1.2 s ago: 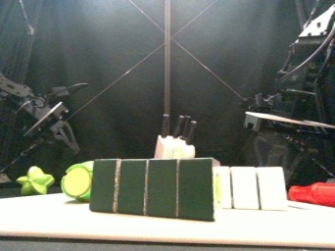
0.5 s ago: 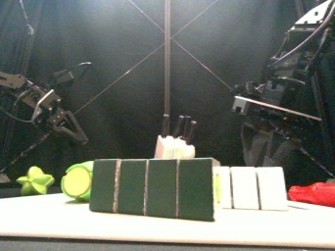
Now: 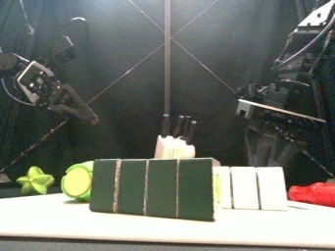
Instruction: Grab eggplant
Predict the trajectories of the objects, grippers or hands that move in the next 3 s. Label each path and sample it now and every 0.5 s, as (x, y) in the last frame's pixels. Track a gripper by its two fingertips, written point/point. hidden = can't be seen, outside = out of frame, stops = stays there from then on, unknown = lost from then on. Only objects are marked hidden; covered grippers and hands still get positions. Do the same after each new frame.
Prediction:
robot's left gripper: (92, 114)/(86, 109) (107, 107)/(97, 100) (121, 126)/(110, 121) (138, 147)/(128, 145) (141, 160)/(131, 160) (141, 171)/(131, 173) (139, 173)/(132, 175)

